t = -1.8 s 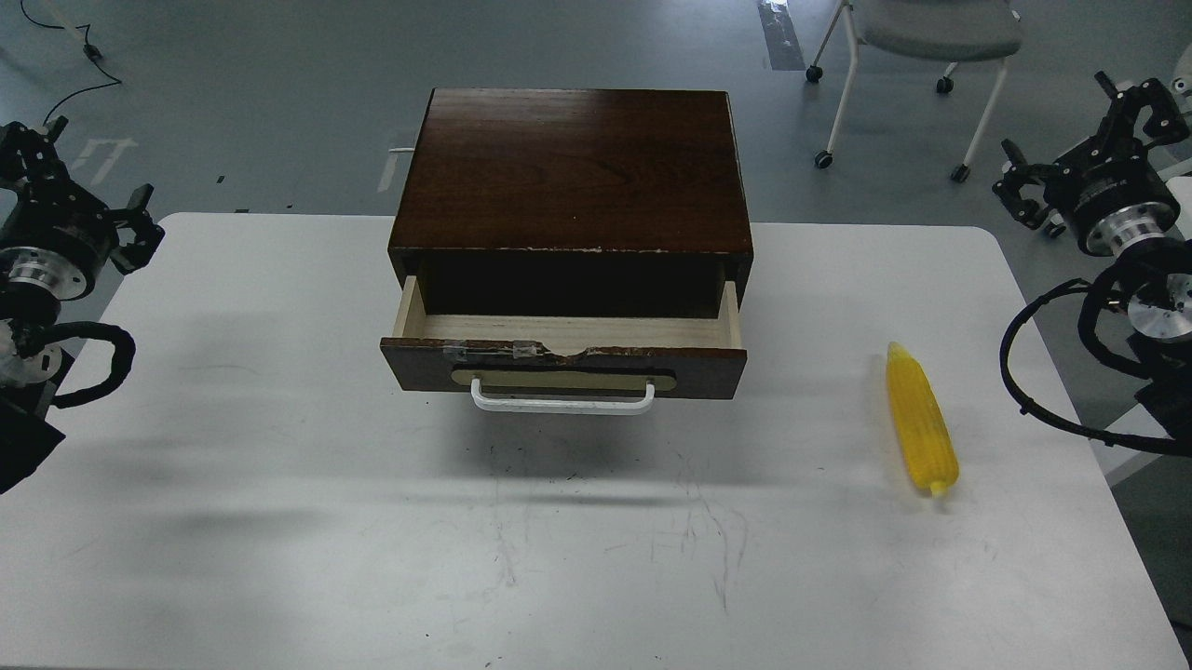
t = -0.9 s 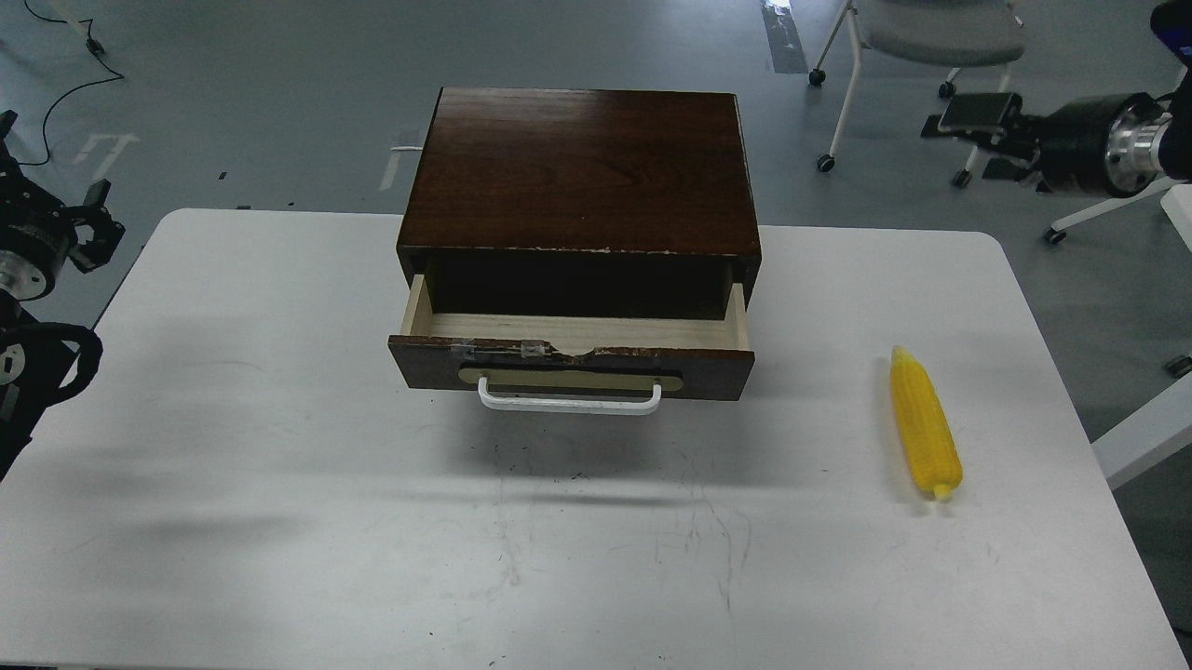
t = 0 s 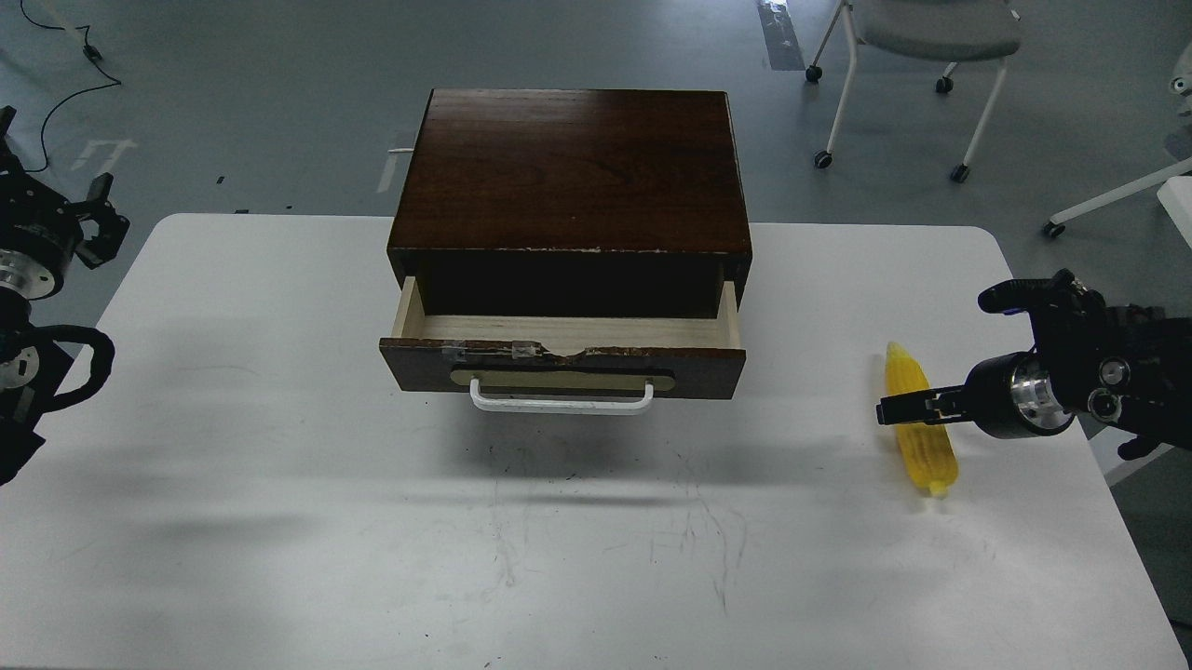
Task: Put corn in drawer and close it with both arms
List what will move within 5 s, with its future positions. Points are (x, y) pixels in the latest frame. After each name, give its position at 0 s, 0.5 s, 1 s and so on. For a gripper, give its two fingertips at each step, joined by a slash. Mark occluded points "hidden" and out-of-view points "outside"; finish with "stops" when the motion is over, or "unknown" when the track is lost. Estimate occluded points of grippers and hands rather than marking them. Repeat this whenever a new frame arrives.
yellow corn cob: (922, 421) (925, 413) (884, 141) (631, 137) (475, 219) (513, 278) (542, 295) (565, 308) stops
robot's left gripper: (13, 111)/(104, 170) outside/(67, 174) outside/(81, 175) (27, 114)/(116, 172) outside/(88, 167) outside/(67, 183) outside/(64, 182) outside/(11, 167) outside outside outside
robot's right gripper: (889, 412)/(949, 411) (916, 428)/(918, 428) (954, 183)/(954, 183) (594, 76)/(594, 76) (526, 234)/(526, 234) (563, 312)/(566, 276) (579, 320)/(586, 259) (572, 300)/(588, 228) outside outside outside

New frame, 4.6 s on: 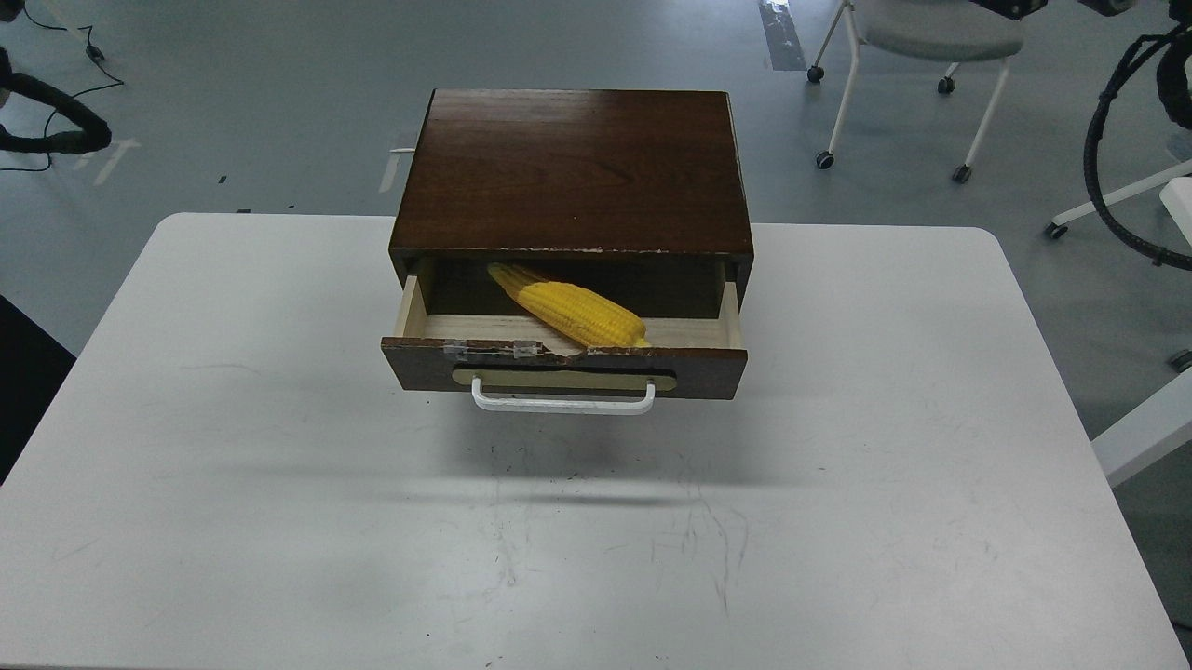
yellow corn cob: (570, 311) (570, 311) hidden (570, 311) (570, 311) (570, 297) (571, 280) (572, 270) hidden hidden hidden
wooden drawer with white handle: (566, 342) (566, 342) (566, 342) (566, 342) (566, 342) (566, 331) (568, 313) (570, 298) (572, 287) stops
robot's left gripper: outside outside (708, 401)/(708, 401) (618, 424)/(618, 424) (563, 447)/(563, 447) (537, 402)/(537, 402) (508, 370)/(508, 370) (496, 351)/(496, 351) (500, 331)/(500, 331) (512, 324)/(512, 324) (554, 345)/(527, 278)
robot's right gripper: outside outside outside/(1087, 33) (1135, 133)/(1036, 171) (1153, 167)/(1054, 203) (1149, 166)/(1051, 204) (1150, 161)/(1052, 199) (1154, 157)/(1055, 195) (1161, 166)/(1063, 205) stops

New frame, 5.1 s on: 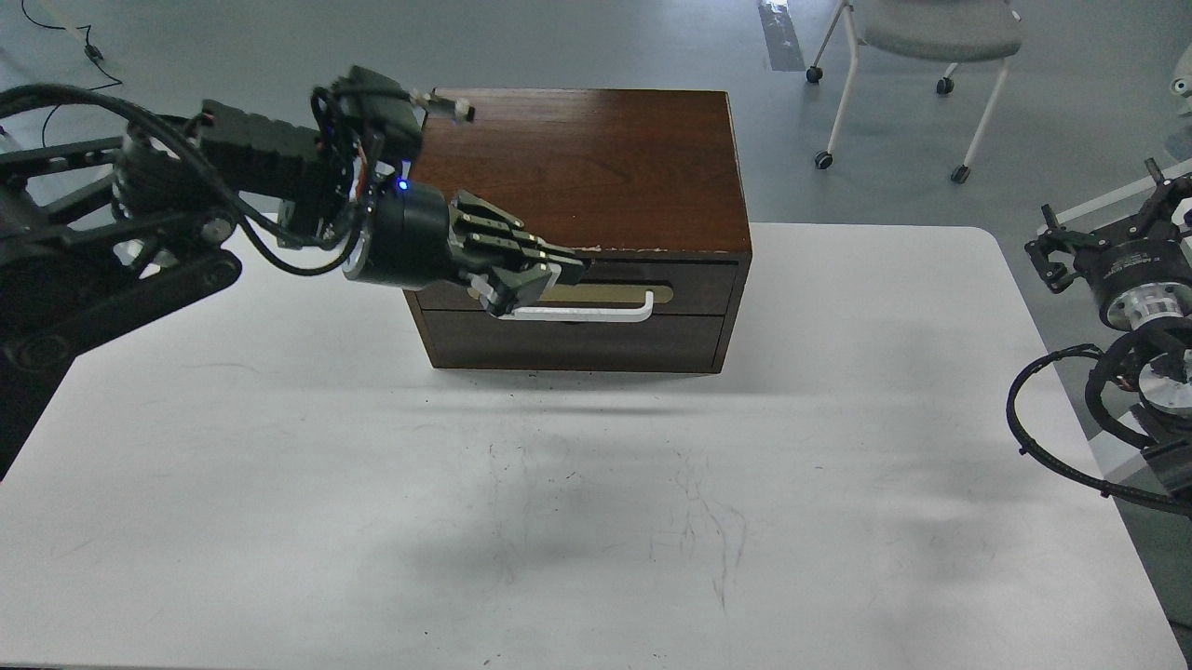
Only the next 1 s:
robot's left gripper: (568, 327)/(534, 263) outside (101, 51)/(188, 115)
robot's right gripper: (1159, 170)/(1061, 209) (1151, 155)/(1053, 195) (1069, 131)/(979, 172)

